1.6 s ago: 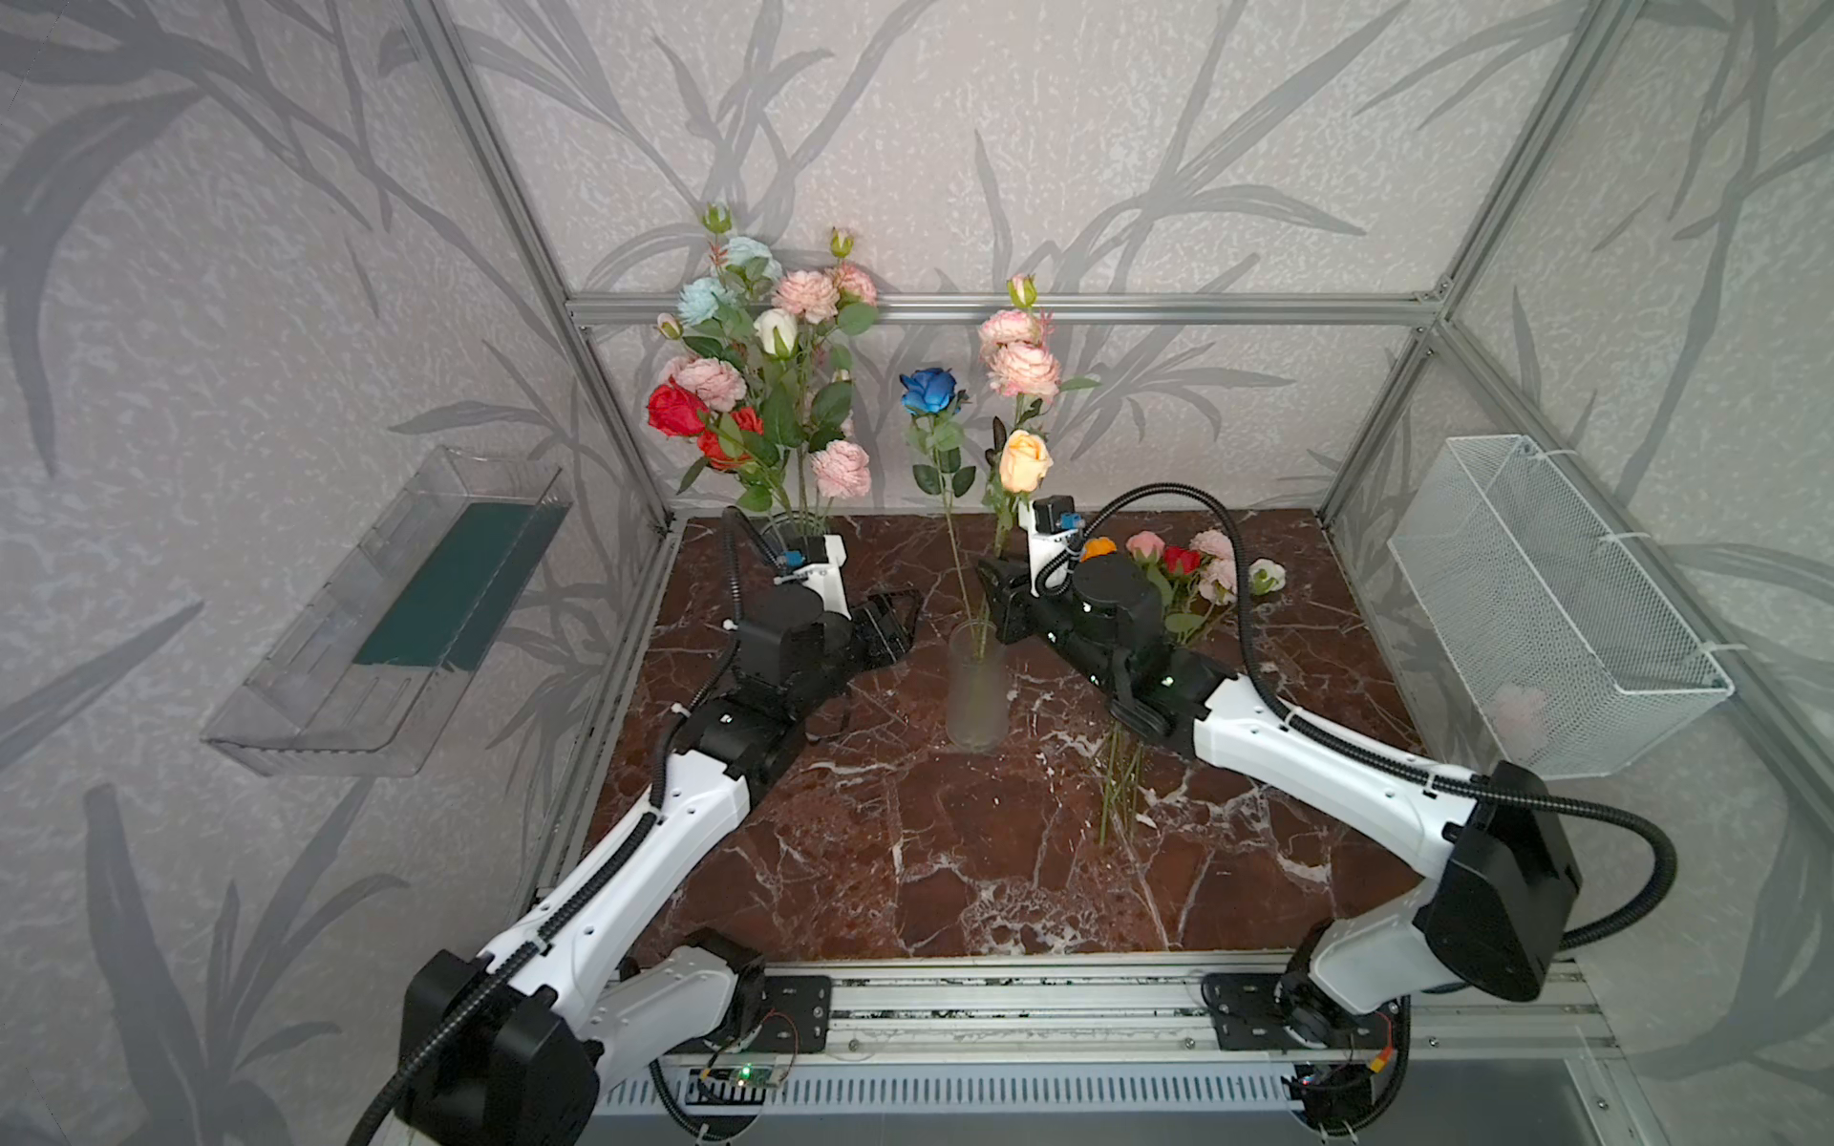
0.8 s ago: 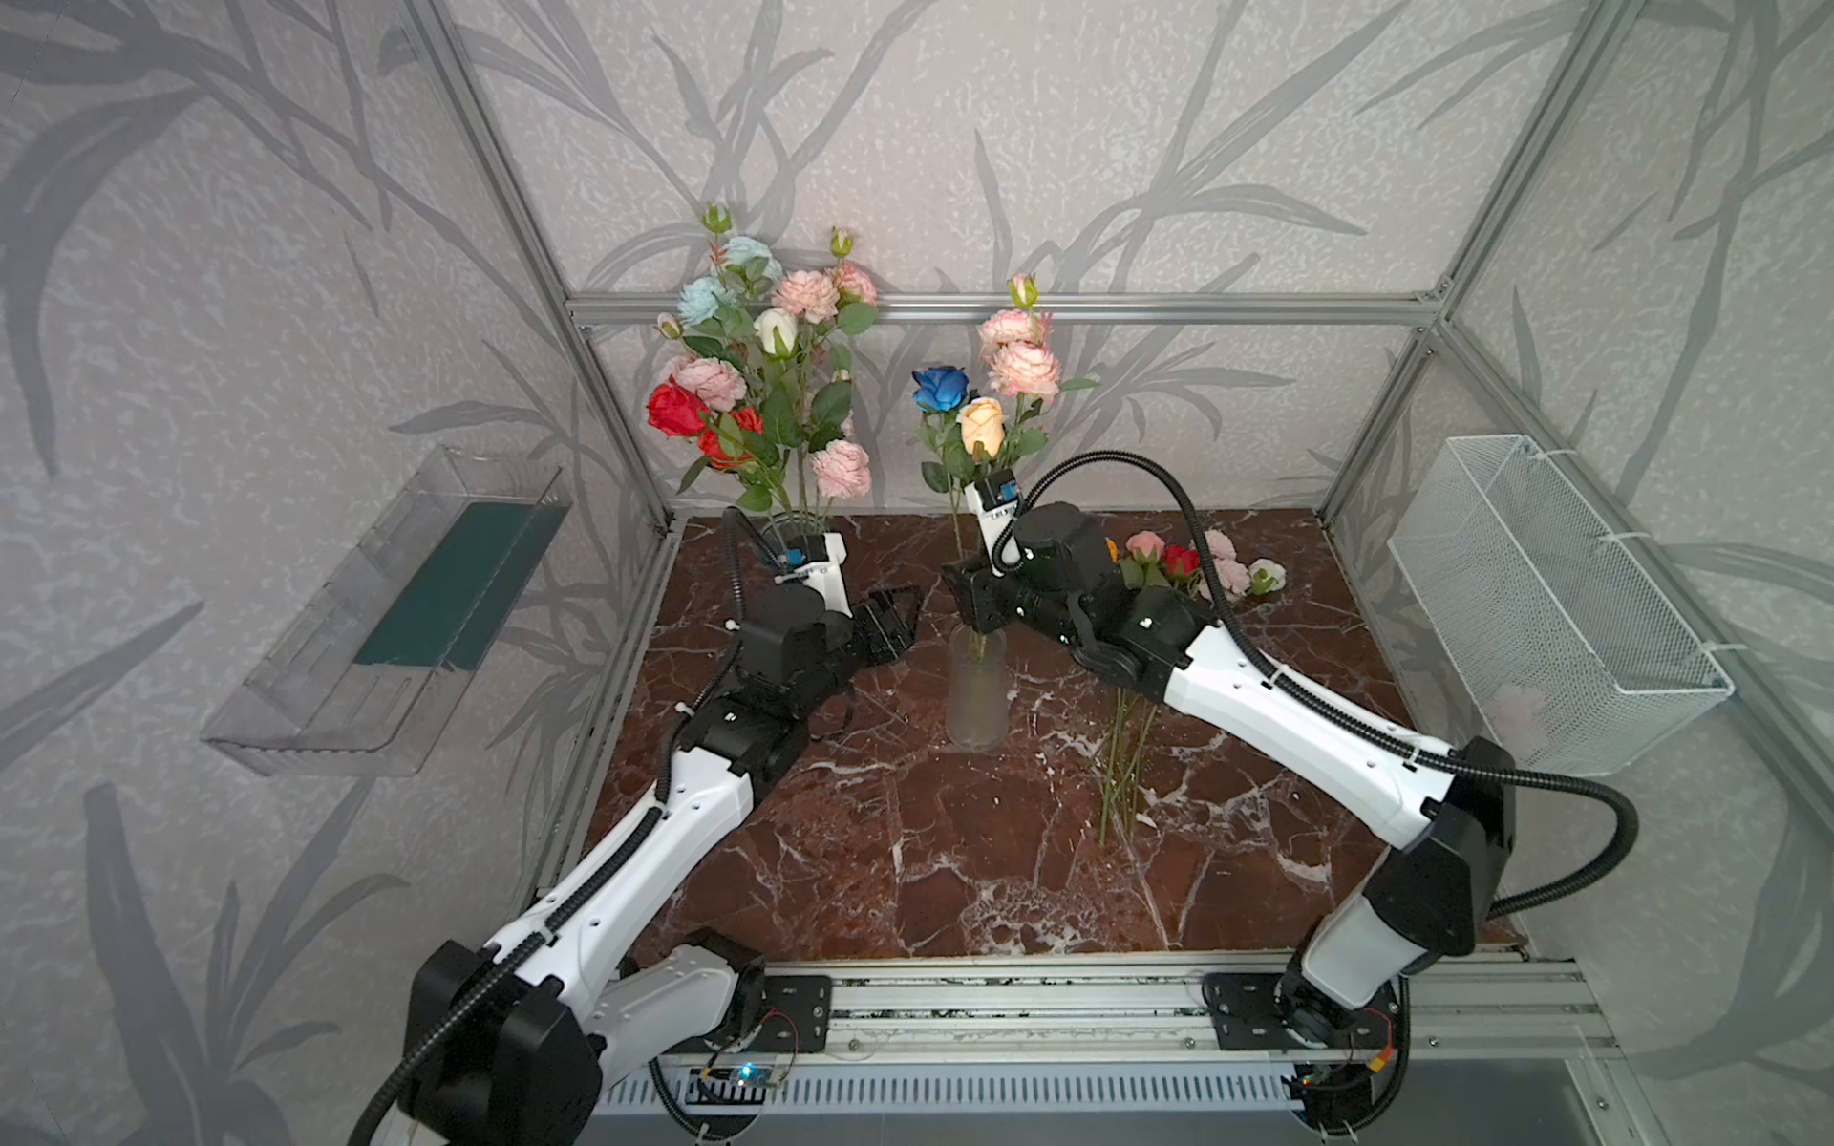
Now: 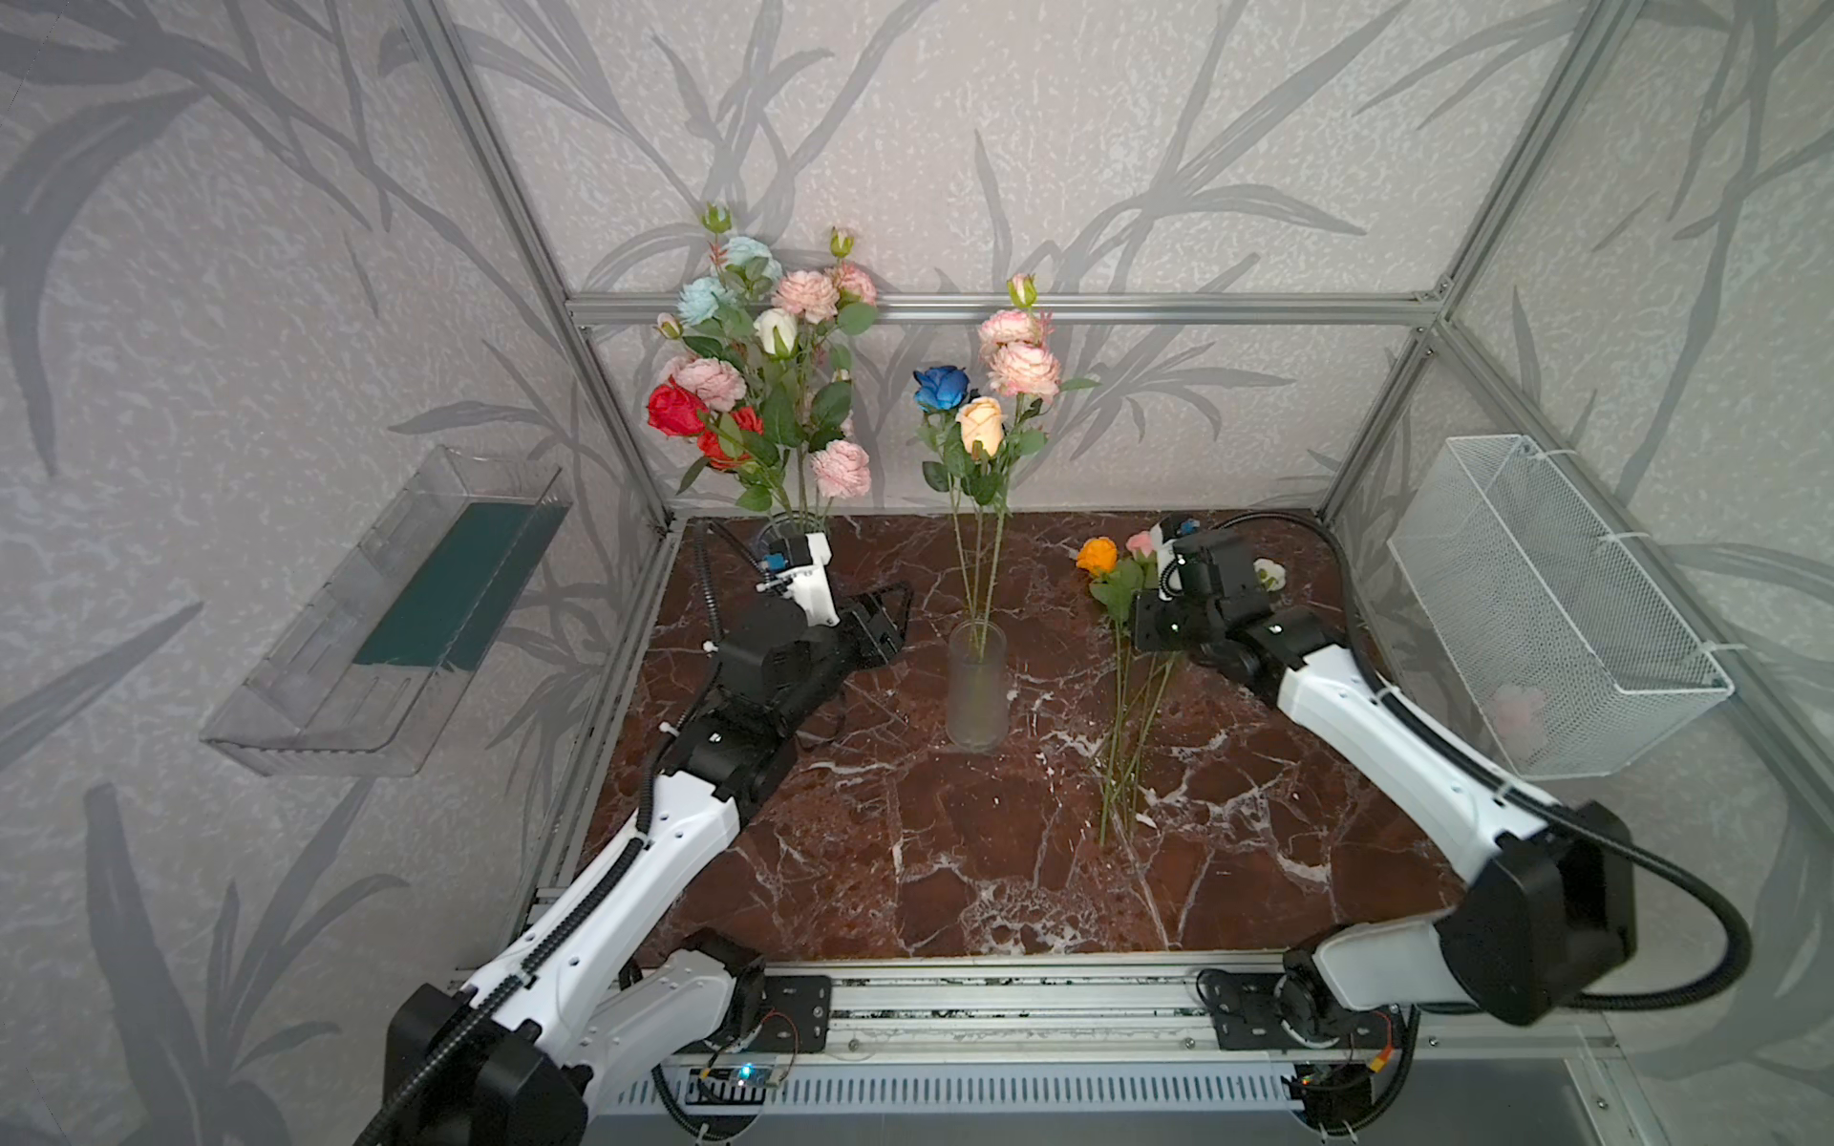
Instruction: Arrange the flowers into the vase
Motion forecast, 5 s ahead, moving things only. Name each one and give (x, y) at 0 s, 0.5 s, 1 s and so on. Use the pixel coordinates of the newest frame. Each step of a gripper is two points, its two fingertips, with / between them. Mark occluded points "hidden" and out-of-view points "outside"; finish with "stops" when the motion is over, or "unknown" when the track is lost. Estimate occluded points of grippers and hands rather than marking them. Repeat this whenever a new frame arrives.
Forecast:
orange rose: (1112, 647) (1110, 647) (1109, 647) (1098, 626) (1145, 550) (1148, 432) (1108, 399) (1026, 468) (960, 514) (942, 501) (940, 499)
robot's left gripper: (883, 592)/(912, 584) (909, 603)/(934, 594) (910, 603)/(935, 594) (910, 603)/(935, 594) (922, 588)/(944, 582) (952, 585)/(967, 587) (913, 580)/(935, 582) (911, 580)/(934, 582) (913, 582)/(937, 583) (914, 582)/(938, 584) (938, 595)/(959, 598)
robot's right gripper: (1128, 608)/(1138, 608) (1106, 631)/(1122, 632) (1104, 655)/(1113, 656) (1099, 642)/(1099, 643) (1137, 574)/(1138, 575) (1159, 509)/(1160, 509) (1070, 428)/(1071, 427) (1027, 487)/(1028, 487) (963, 582)/(980, 574) (981, 588)/(1002, 577) (1114, 562)/(1142, 560)

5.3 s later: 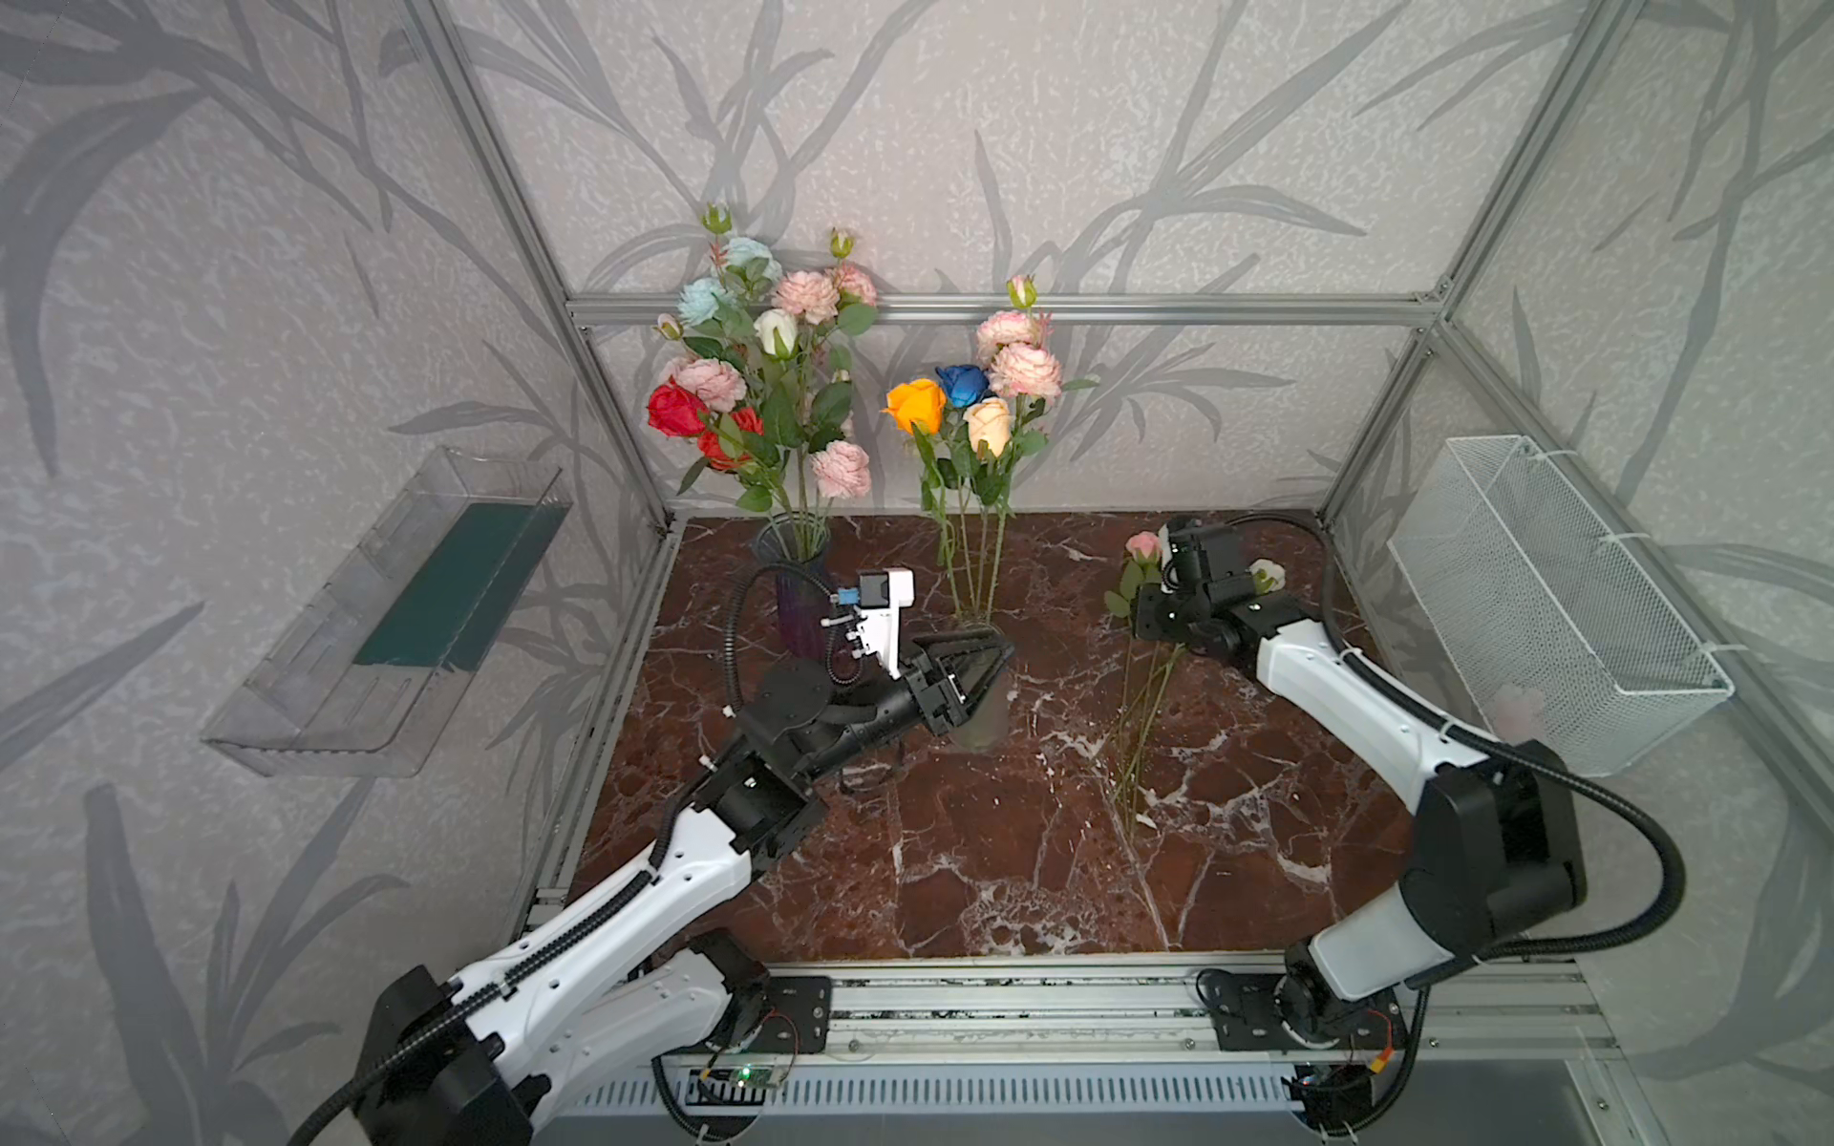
pink rose: (1132, 639) (1132, 639) (1132, 639) (1127, 637) (1134, 608) (1160, 539) (1186, 470) (1161, 318) (1058, 380) (991, 464) (1023, 553)
robot's left gripper: (992, 632)/(1011, 642) (1031, 671)/(1050, 688) (1037, 680)/(1058, 697) (1036, 679)/(1058, 697) (1033, 677)/(1056, 696) (1016, 668)/(1042, 687) (878, 634)/(925, 634) (847, 630)/(897, 623) stops
robot's right gripper: (1131, 606)/(1150, 608) (1111, 639)/(1134, 642) (1109, 665)/(1129, 667) (1113, 679)/(1127, 681) (1098, 673)/(1099, 673) (1109, 624)/(1109, 624) (1131, 576)/(1132, 576) (1073, 461)/(1073, 460) (1009, 497)/(1010, 497) (977, 584)/(981, 582) (971, 626)/(990, 615)

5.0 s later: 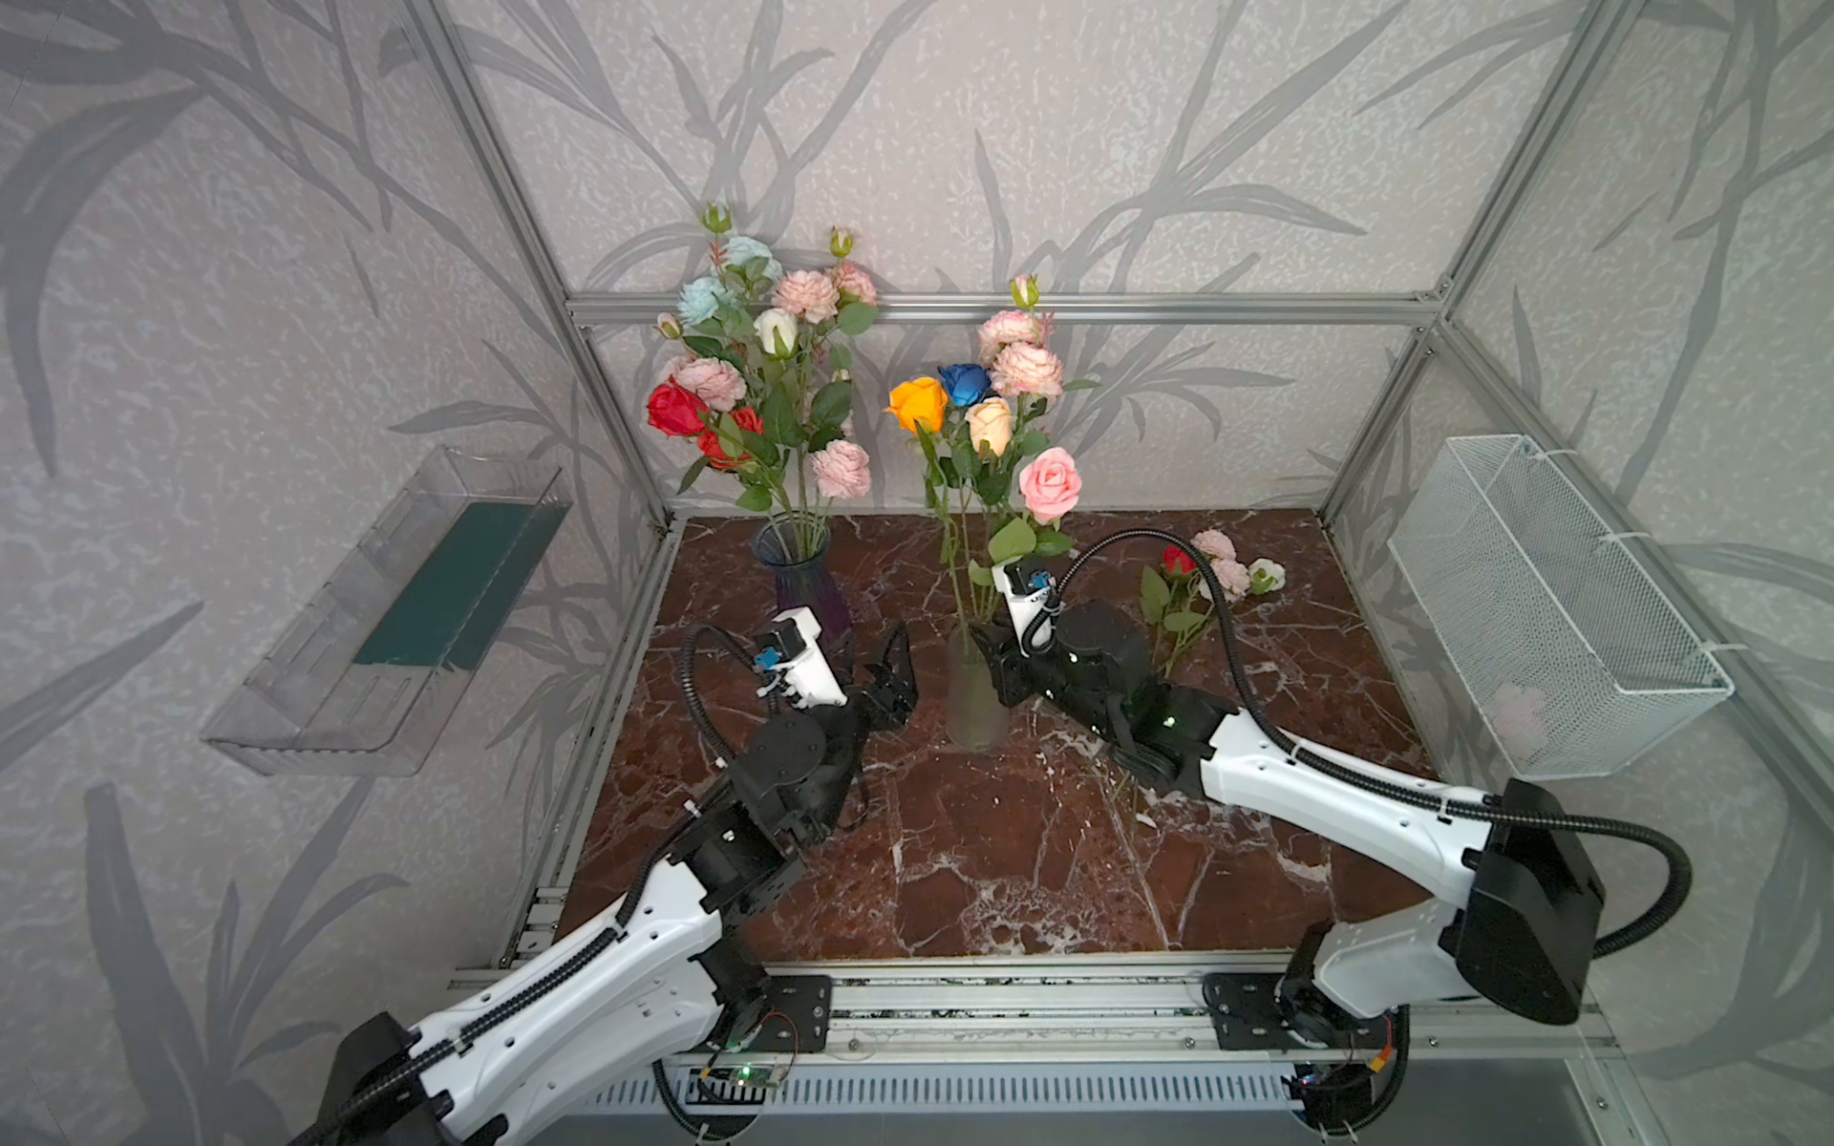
pink rose: (1023, 553) (1037, 570) (1056, 568) stops
red rose: (1158, 645) (1158, 645) (1158, 645) (1158, 645) (1158, 645) (1158, 645) (1158, 645) (1159, 643) (1163, 636) (1228, 564) (1235, 461)
robot's left gripper: (856, 630)/(902, 622) (860, 631)/(906, 624) (863, 632)/(908, 625) (865, 632)/(911, 626) (893, 636)/(930, 632) (982, 676)/(1013, 680) (996, 685)/(1027, 691) (996, 685)/(1027, 691) (990, 680)/(1022, 686) (945, 652)/(987, 659) (812, 634)/(858, 616)
robot's right gripper: (971, 626)/(990, 615) (977, 617)/(1013, 600) (993, 650)/(1034, 629) (1026, 658)/(1066, 636) (1178, 657)/(1191, 657) (1149, 622)/(1169, 628) (1143, 647)/(1161, 654) (1148, 661)/(1157, 664) (1149, 660)/(1150, 661) (1169, 598)/(1171, 598) (1159, 540)/(1160, 539)

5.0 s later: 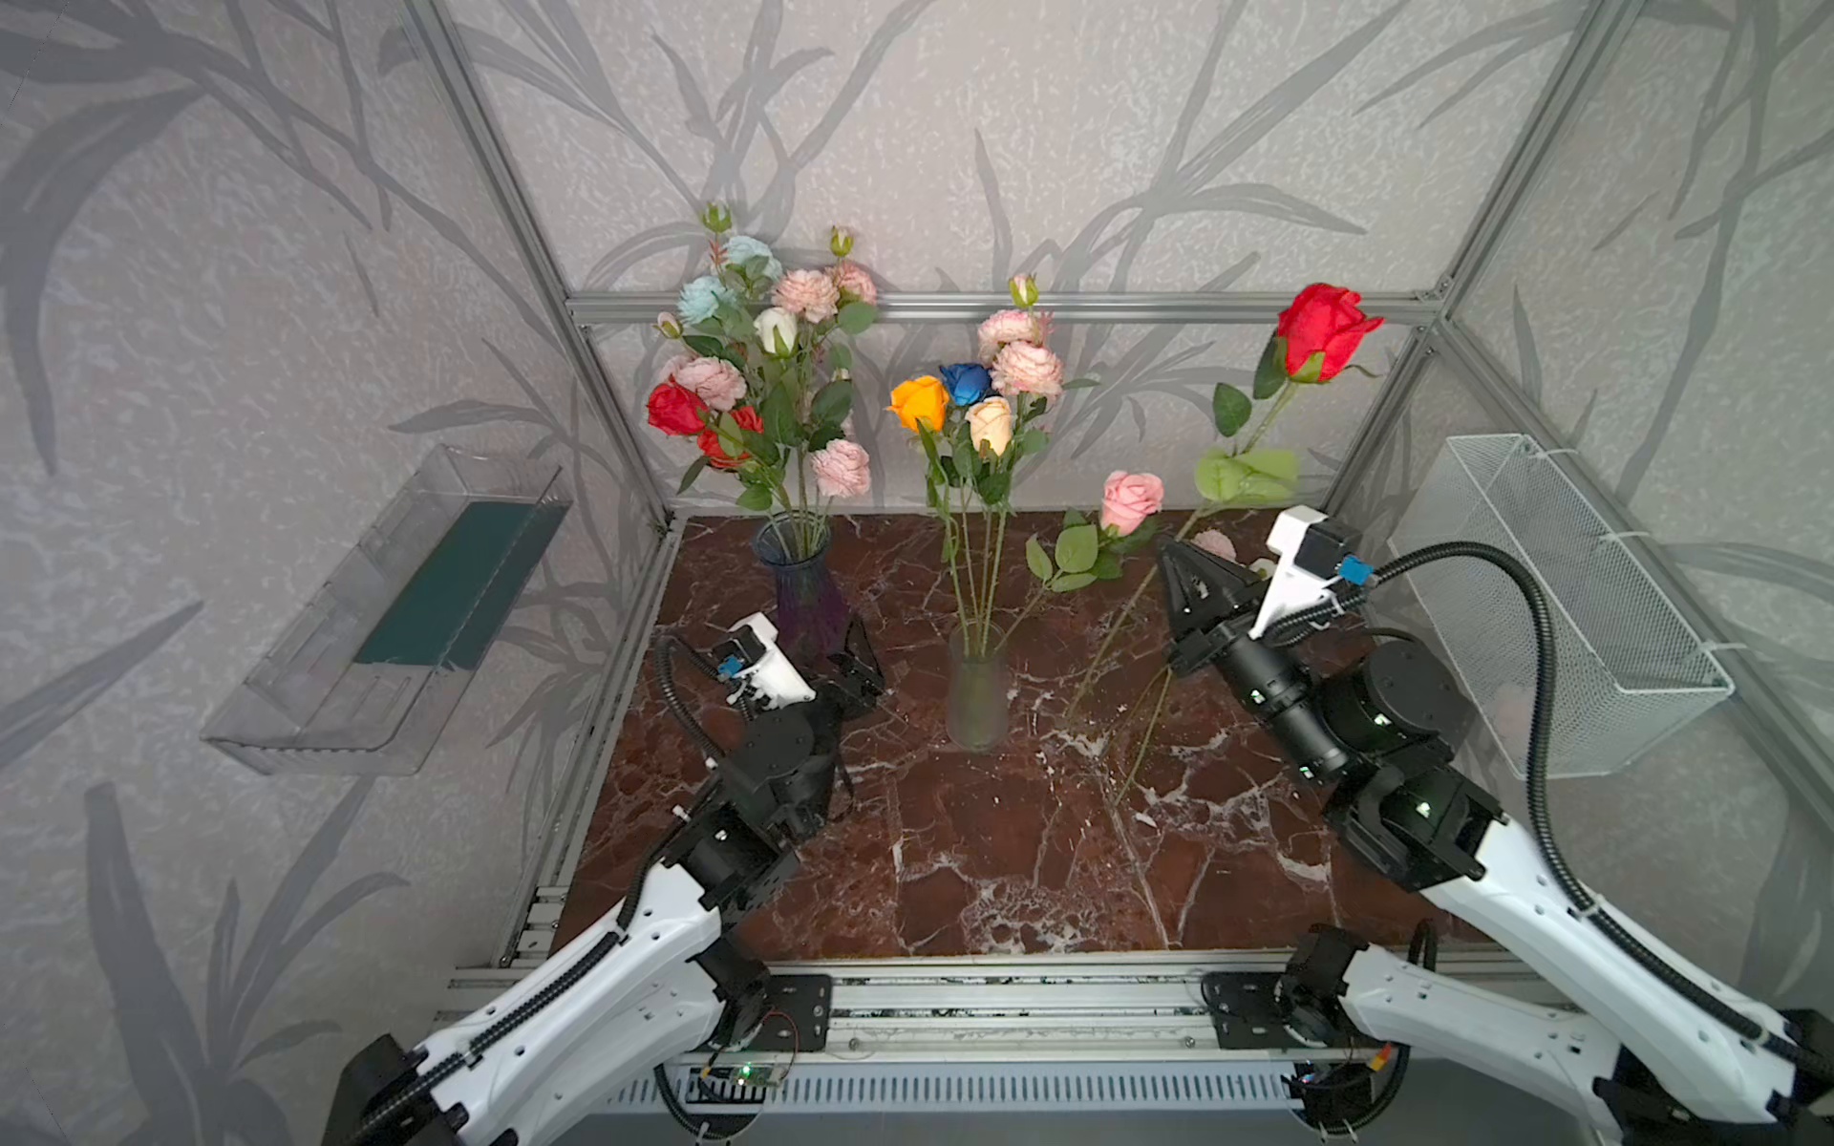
red rose: (1235, 461) (1037, 367) (991, 430) (978, 467) (965, 504) (960, 519) stops
robot's left gripper: (812, 634)/(858, 616) (824, 635)/(869, 618) (830, 635)/(874, 619) (838, 637)/(881, 621) (846, 639)/(888, 623) (892, 634)/(924, 627) (1019, 693)/(1050, 702) stops
robot's right gripper: (1159, 540)/(1160, 539) (1007, 446)/(1009, 446) (979, 498)/(980, 498) (972, 569)/(991, 562) (983, 574)/(1010, 560) (1151, 628)/(1185, 624) (1206, 641)/(1232, 650) (1198, 605)/(1220, 617) (1190, 630)/(1210, 640) (1198, 645)/(1199, 646) (1207, 617)/(1207, 617)

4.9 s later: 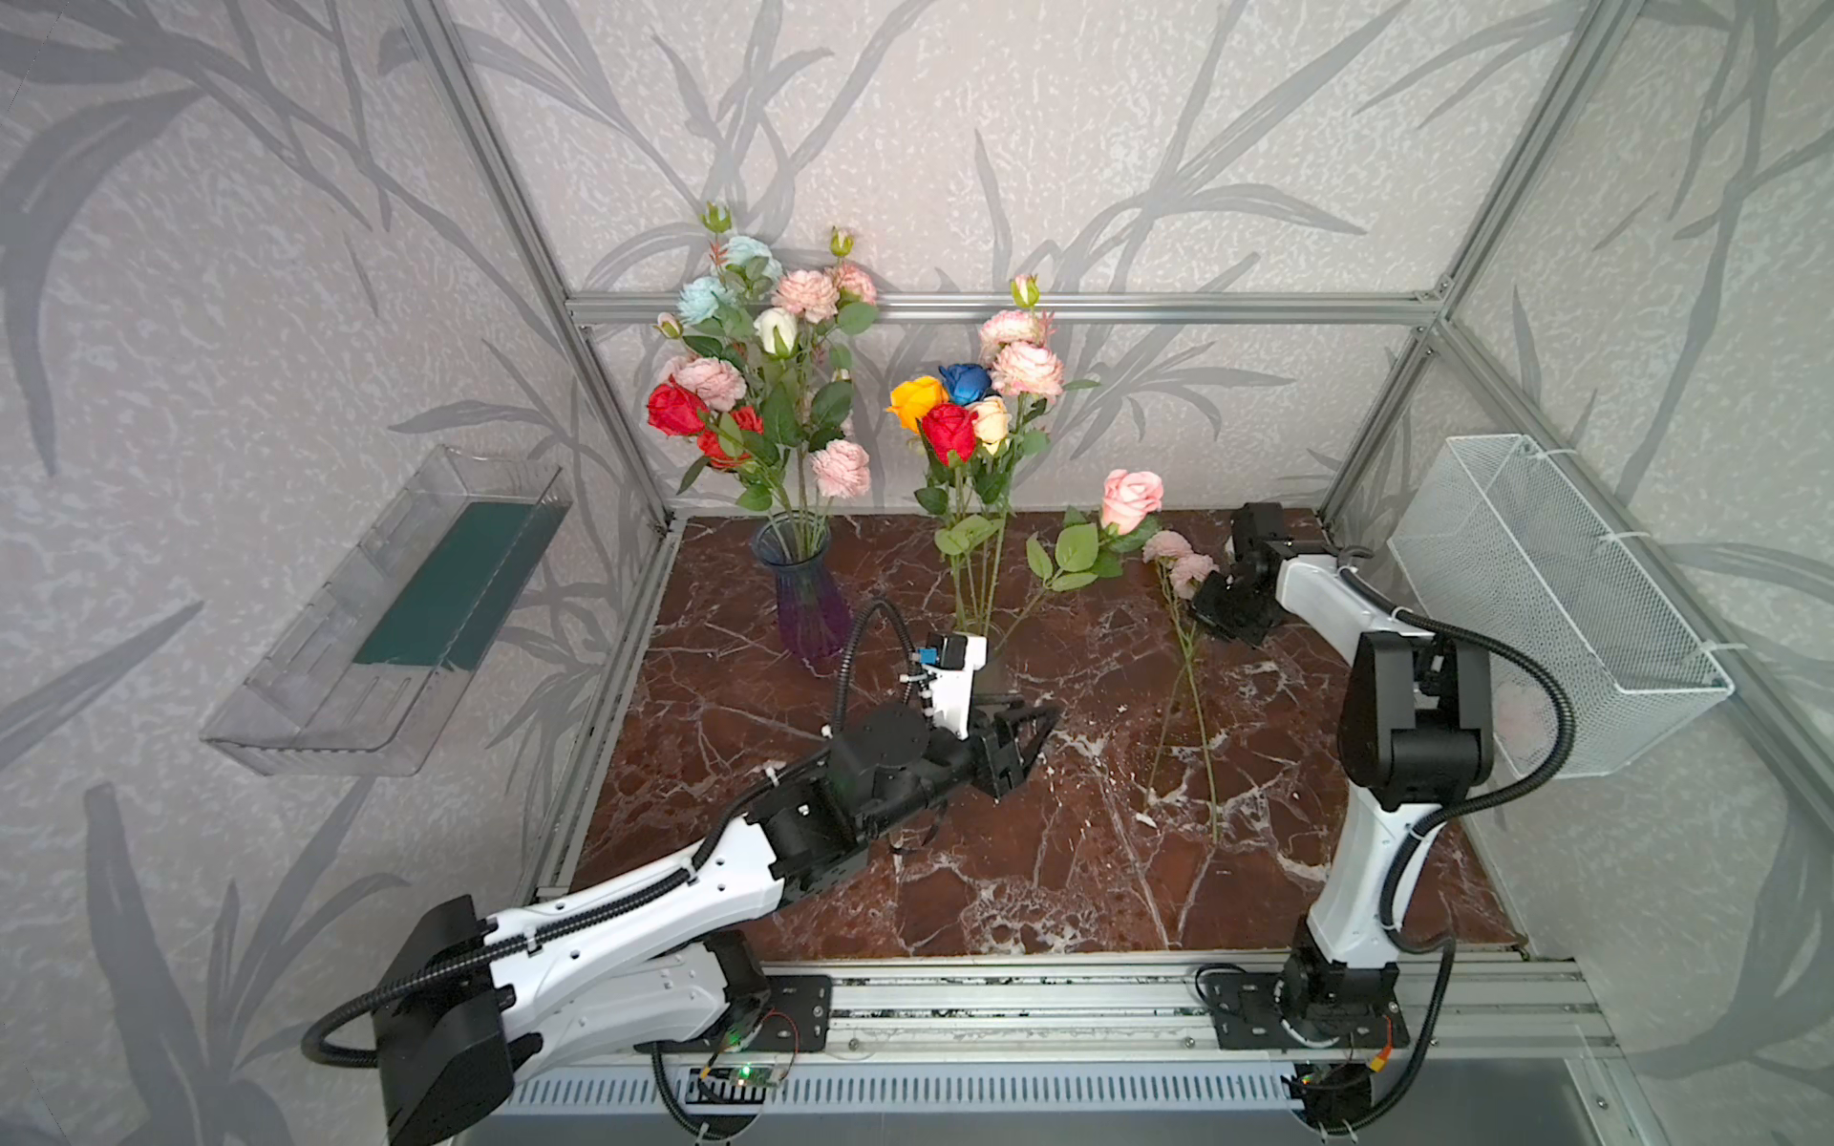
white rose: (1201, 642) (1212, 570) (1134, 497) (1060, 412) (1029, 387) (1010, 493) (1026, 538) stops
robot's left gripper: (1027, 699)/(1057, 711) (982, 668)/(1022, 682) (842, 642)/(899, 638) (786, 630)/(838, 612) (804, 631)/(852, 616) (811, 632)/(858, 617) (819, 633)/(865, 617) (834, 631)/(877, 617) (927, 631)/(961, 628) (1005, 677)/(1038, 689) (1012, 683)/(1046, 698)
robot's right gripper: (1204, 628)/(1204, 628) (1200, 586)/(1201, 586) (1161, 588)/(1162, 588) (1036, 470)/(1036, 470) (1014, 441)/(1015, 441) (1004, 513)/(1006, 512) (984, 567)/(1010, 558) (1062, 589)/(1098, 576) (1171, 640)/(1217, 637) (1167, 642)/(1202, 644) (1174, 627)/(1199, 631)

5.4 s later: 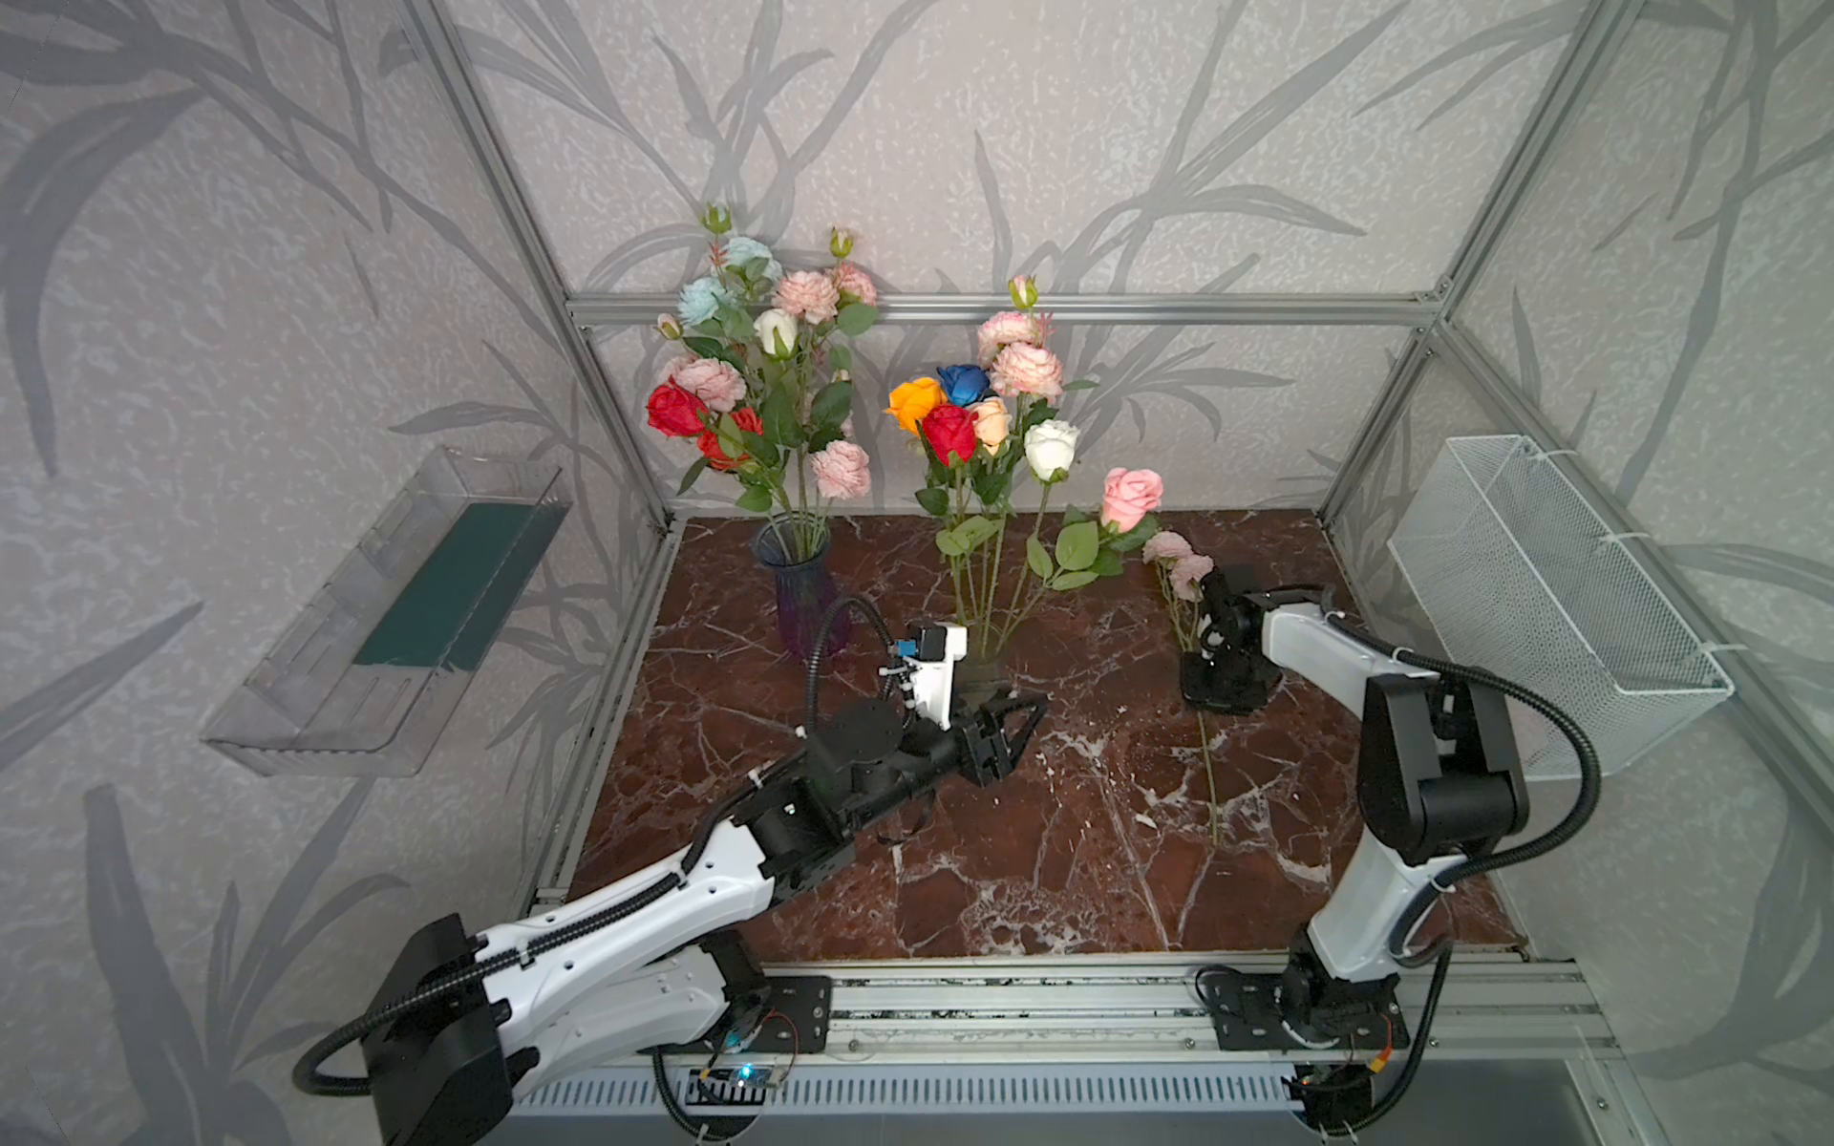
pale pink peony spray: (1186, 633) (1192, 630) (1192, 550) (1192, 471) (1167, 413) (1041, 443) (966, 462) (958, 469) (955, 499) (927, 451) (903, 395)
robot's left gripper: (1014, 684)/(1047, 699) (1016, 686)/(1049, 701) (991, 667)/(1033, 688) (930, 629)/(985, 655) (987, 628)/(1017, 667) (994, 642)/(1015, 684) (979, 632)/(997, 658) (967, 626)/(995, 657) (977, 639)/(984, 647) (967, 628)/(968, 629) (986, 518)/(987, 519)
robot's right gripper: (1186, 706)/(1210, 709) (1197, 729)/(1199, 729) (1200, 685)/(1201, 685) (1234, 639)/(1236, 639) (1078, 674)/(1080, 673) (1000, 694)/(1001, 693) (985, 698)/(986, 697) (988, 702)/(989, 701) (961, 728)/(963, 727) (988, 741)/(1007, 717) (1135, 719)/(1167, 701)

